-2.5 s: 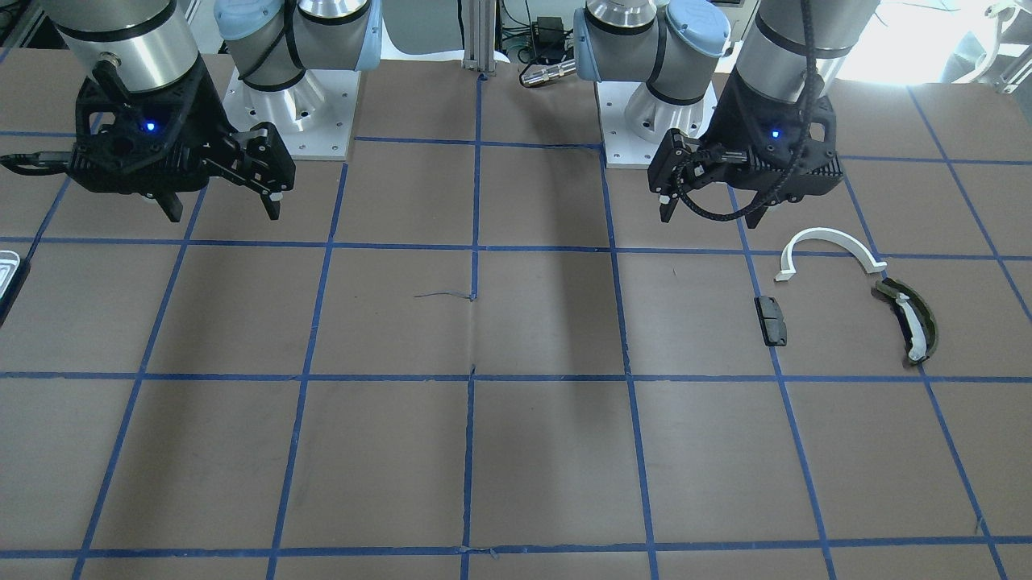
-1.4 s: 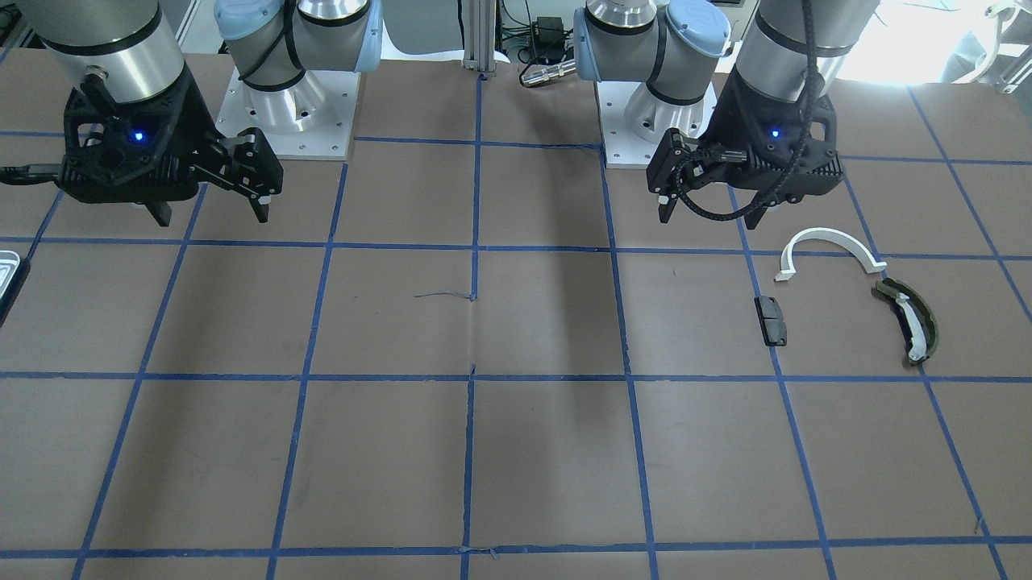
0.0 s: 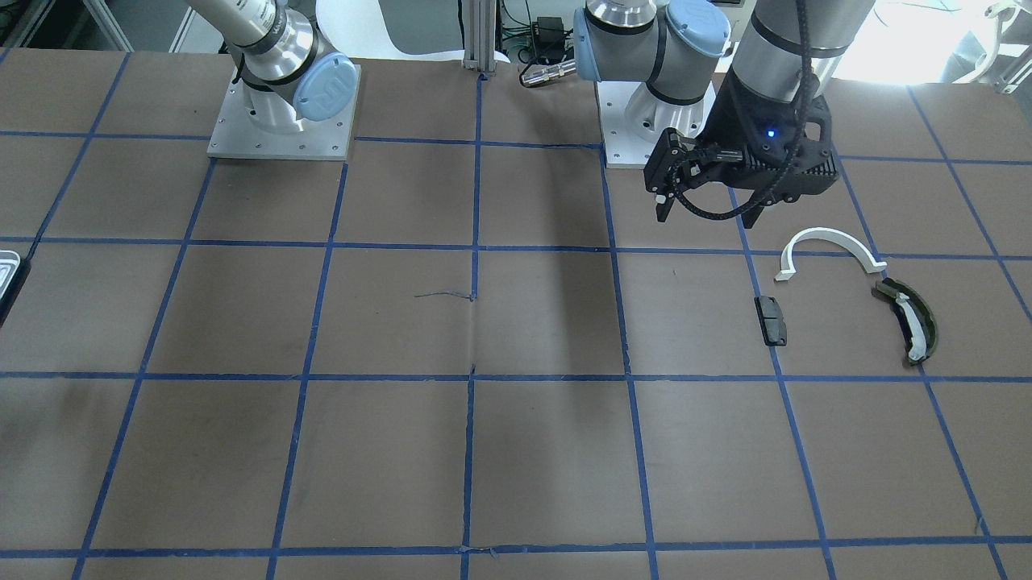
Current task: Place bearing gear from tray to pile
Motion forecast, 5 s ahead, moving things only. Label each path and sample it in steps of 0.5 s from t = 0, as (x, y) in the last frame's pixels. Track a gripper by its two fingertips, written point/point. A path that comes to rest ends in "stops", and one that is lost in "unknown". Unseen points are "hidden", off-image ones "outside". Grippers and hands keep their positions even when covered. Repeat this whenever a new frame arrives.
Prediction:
robot's left gripper: (741, 224)/(663, 218) (741, 225)/(663, 219) (741, 225)/(663, 219) (741, 225)/(663, 219) (741, 225)/(664, 219) (742, 225)/(664, 218) (741, 225)/(664, 218) (742, 225)/(665, 218) (747, 227)/(669, 220) (759, 228)/(681, 221) (752, 243)/(676, 236)
robot's right gripper: outside outside outside outside outside (21, 301)/outside (194, 325)/(172, 335) (342, 316)/(322, 324) (458, 336)/(440, 342) (486, 342)/(456, 352) (400, 341)/(333, 358)

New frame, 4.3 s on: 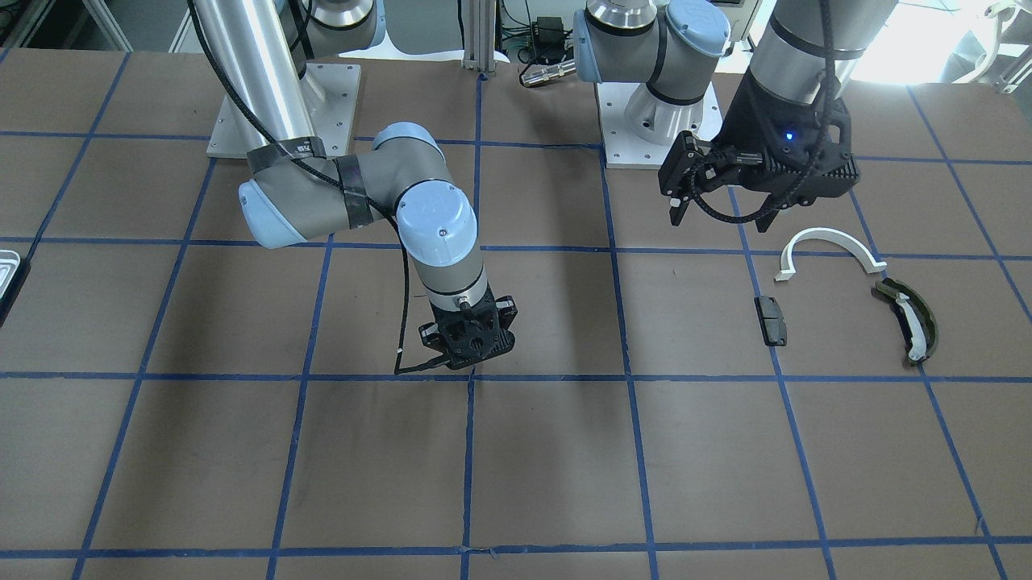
robot's left gripper: (754, 228)/(676, 221) (759, 230)/(681, 223) (708, 272)/(637, 267) (578, 308)/(513, 309) (529, 338)/(471, 341) (522, 354)/(468, 357) (514, 358)/(475, 361) (502, 360)/(484, 361) (512, 364)/(498, 365) (646, 380)/(631, 380) (809, 373)/(794, 372)
robot's right gripper: (485, 343)/(466, 349) (462, 338)/(404, 353) (292, 349)/(219, 367) (121, 327)/(42, 354) outside outside outside outside outside outside outside

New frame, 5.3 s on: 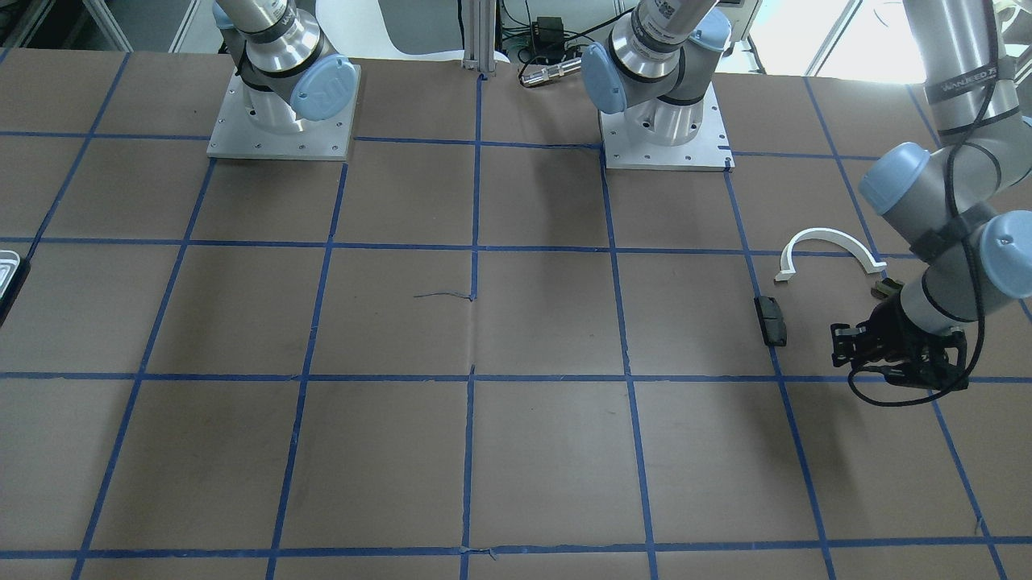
robot's left gripper: (850, 362)/(836, 360) (855, 348)/(842, 346) (878, 358)/(844, 353) (848, 375)/(791, 367) (761, 376)/(703, 373) (683, 363)/(628, 366) (568, 346)/(515, 351) (513, 336)/(463, 338) (498, 333)/(458, 333) (497, 331)/(465, 331) (489, 337)/(475, 337)
robot's right gripper: outside (162, 295)/(144, 300) (387, 304)/(369, 306) (476, 312)/(461, 314) (486, 318)/(456, 322) (465, 313)/(399, 319) (354, 240)/(275, 245) (306, 211)/(222, 214) (310, 212)/(226, 216) (309, 225)/(222, 230) (311, 231)/(225, 235)

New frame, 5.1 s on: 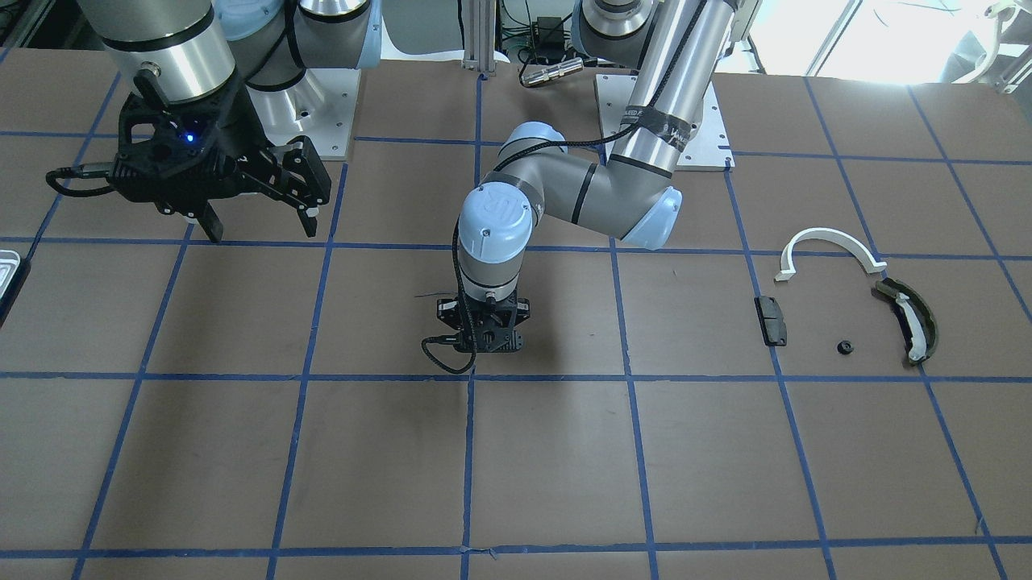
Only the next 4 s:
robot's left gripper: (499, 342)/(485, 342) (656, 370)/(641, 370) (845, 354)/(830, 352) (870, 344)/(857, 341) (850, 353)/(837, 351) (845, 355)/(832, 352) (861, 355)/(823, 348) (830, 358)/(784, 351) (713, 312)/(657, 310)

